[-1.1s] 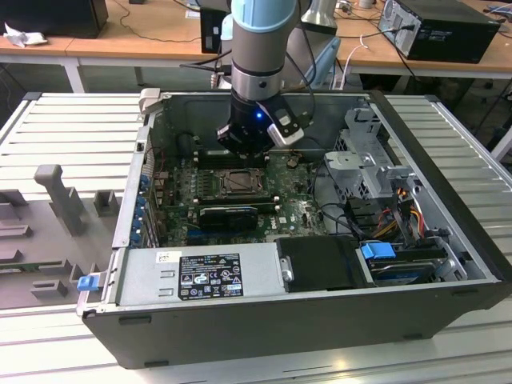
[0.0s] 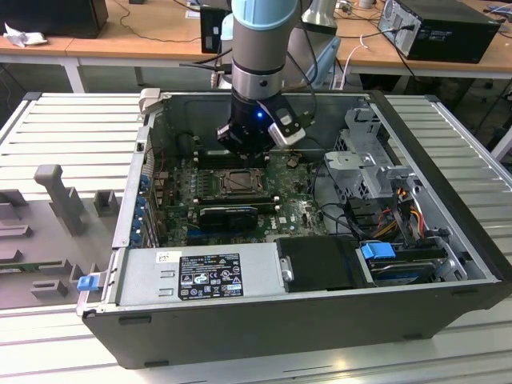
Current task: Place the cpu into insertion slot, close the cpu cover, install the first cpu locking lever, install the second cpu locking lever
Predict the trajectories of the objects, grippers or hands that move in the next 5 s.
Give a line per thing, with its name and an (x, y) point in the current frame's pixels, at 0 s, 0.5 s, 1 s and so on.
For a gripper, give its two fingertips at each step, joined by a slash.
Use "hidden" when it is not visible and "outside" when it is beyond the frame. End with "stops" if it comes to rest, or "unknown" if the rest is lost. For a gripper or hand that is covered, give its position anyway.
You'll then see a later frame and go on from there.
gripper: (249, 166)/(249, 166) (249, 167)/(249, 167) (250, 169)/(250, 169) (250, 168)/(250, 168) (251, 171)/(251, 171) (251, 174)/(251, 174) (252, 175)/(252, 175) (252, 181)/(251, 181) (252, 186)/(252, 186) (246, 187)/(246, 187) (232, 189)/(232, 189)

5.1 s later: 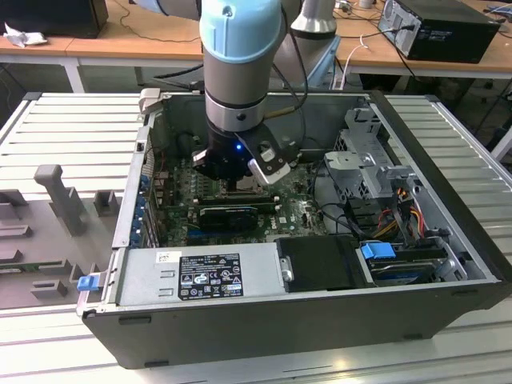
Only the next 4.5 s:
gripper: (231, 189)/(231, 189) (230, 194)/(230, 194) (226, 192)/(226, 192) (224, 192)/(224, 192) (223, 194)/(223, 194) (220, 196)/(220, 196) (220, 198)/(219, 198) (219, 197)/(219, 197) (219, 196)/(219, 196) (219, 189)/(219, 189)

